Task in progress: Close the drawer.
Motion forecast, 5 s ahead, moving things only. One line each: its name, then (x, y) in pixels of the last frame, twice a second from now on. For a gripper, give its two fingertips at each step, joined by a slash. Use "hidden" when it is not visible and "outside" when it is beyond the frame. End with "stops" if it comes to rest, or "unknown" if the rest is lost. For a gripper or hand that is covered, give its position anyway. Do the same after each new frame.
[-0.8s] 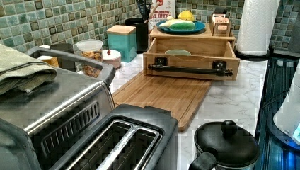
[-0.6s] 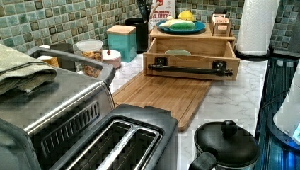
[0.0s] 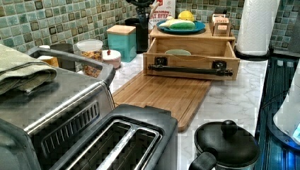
wooden drawer with black handle: (191, 58) (191, 58) (191, 58) (191, 58) (191, 58) (191, 58) (191, 58) (192, 58) (192, 55) (192, 49) (192, 46)
black robot gripper: (142, 28)/(144, 26) (143, 34)/(145, 32) (146, 44)/(148, 41) (152, 58)/(153, 55) (164, 76)/(165, 73) (179, 86)/(180, 83) (184, 85)/(184, 82) (186, 83)/(187, 79) (188, 77)/(189, 74) (189, 66)/(190, 63) (189, 60)/(189, 57)

